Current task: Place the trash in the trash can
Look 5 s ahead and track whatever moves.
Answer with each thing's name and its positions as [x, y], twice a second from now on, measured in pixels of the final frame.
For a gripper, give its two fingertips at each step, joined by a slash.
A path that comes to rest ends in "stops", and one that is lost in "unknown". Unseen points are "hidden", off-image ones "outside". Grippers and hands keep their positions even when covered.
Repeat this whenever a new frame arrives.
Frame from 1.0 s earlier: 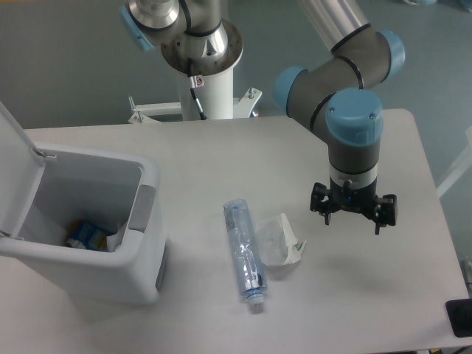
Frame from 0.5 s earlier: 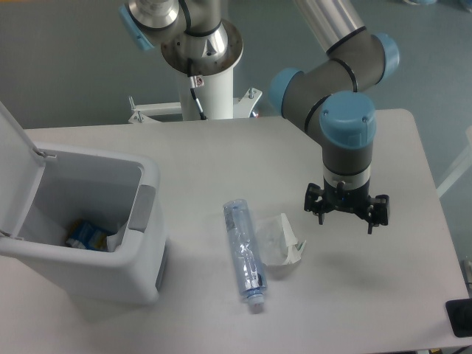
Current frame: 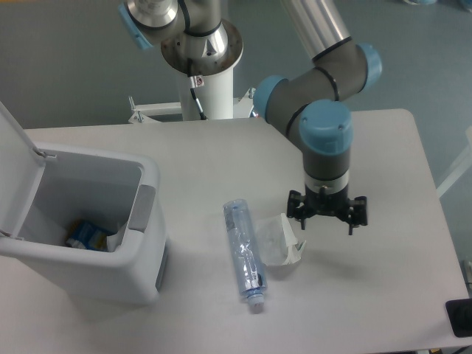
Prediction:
crumpled white wrapper: [280, 242] [280, 242] [280, 242] [281, 246] [282, 265] [252, 251] [167, 225] [111, 216] [115, 226] [117, 231] [117, 231]
gripper: [350, 231]/[306, 227] [320, 234]/[279, 227] [292, 231]/[290, 231] [294, 236]/[294, 236] [301, 255]/[301, 255] [291, 239]/[291, 239] [198, 201]/[198, 201] [109, 184]/[85, 172] [201, 211]/[146, 191] [294, 269]/[247, 267] [274, 282]/[232, 286]

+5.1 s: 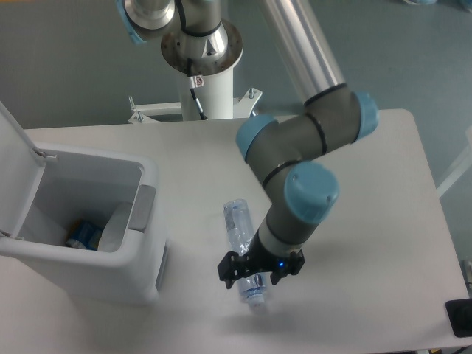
clear plastic bottle: [245, 251] [245, 251] [243, 255] [241, 258] [242, 264] [250, 270] [231, 261] [165, 241] [92, 230] [87, 232] [91, 236]
gripper: [272, 281]/[230, 285] [269, 275]/[228, 280] [268, 276]/[228, 280] [261, 278]/[235, 283] [261, 287]/[243, 291] [289, 302]/[267, 307] [266, 275]/[236, 272] [153, 252]/[119, 240] [103, 245]/[41, 215] [147, 236]/[85, 209] [303, 251]/[247, 243]

